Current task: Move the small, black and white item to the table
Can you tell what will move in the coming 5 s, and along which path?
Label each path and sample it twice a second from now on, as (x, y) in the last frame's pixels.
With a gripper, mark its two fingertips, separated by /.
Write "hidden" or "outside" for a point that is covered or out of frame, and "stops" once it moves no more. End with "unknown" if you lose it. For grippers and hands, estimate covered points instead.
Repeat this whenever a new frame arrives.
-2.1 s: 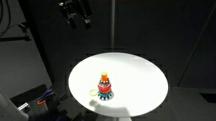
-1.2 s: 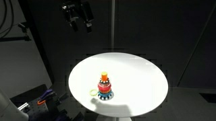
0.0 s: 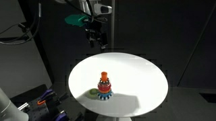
gripper: (102, 53)/(93, 49) (103, 64)/(95, 59) (103, 73)/(96, 67) (104, 75)/(97, 68) (104, 76)/(97, 69) (105, 79)/(99, 72) (105, 82)/(99, 75) (106, 84)/(100, 76) stops

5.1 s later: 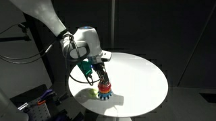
small black and white ring: (104, 80) (105, 80) (103, 75) (102, 69) (99, 69) (94, 73) (91, 78) (93, 83) (94, 87) (94, 88) (94, 88)
gripper: (106, 84)/(100, 78) (106, 83)/(102, 78) (107, 79)/(103, 74) (106, 73)/(101, 68) (98, 72)/(94, 67) (94, 76)/(89, 72) (93, 83)/(88, 79) (94, 87)/(89, 83) (96, 90)/(90, 85) stops

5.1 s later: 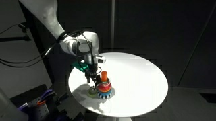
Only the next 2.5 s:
gripper: (96, 89)/(89, 84) (95, 82)/(86, 78) (89, 71)/(80, 67) (85, 60)/(76, 56) (83, 49)/(74, 46) (82, 44)/(74, 41)

